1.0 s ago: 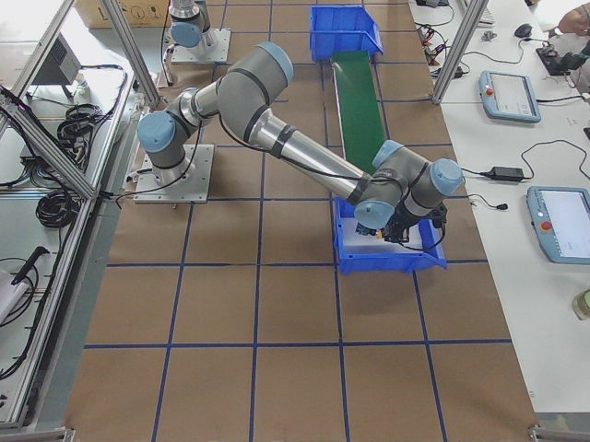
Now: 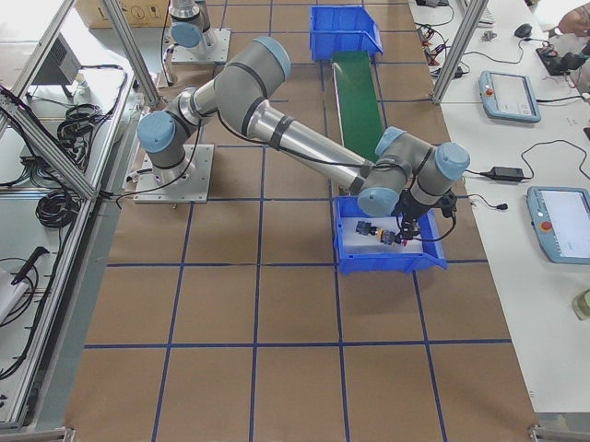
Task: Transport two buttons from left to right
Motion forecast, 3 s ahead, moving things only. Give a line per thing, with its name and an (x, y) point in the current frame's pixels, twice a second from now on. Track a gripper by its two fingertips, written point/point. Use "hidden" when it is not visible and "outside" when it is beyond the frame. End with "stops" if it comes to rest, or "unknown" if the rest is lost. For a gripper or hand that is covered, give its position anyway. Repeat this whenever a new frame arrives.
robot gripper: (403, 243)/(407, 238) (401, 203)/(405, 197) (396, 162)/(401, 157) (357, 122)/(361, 118) (324, 87)/(327, 82) (331, 75)/(333, 70) (336, 65)/(338, 61)

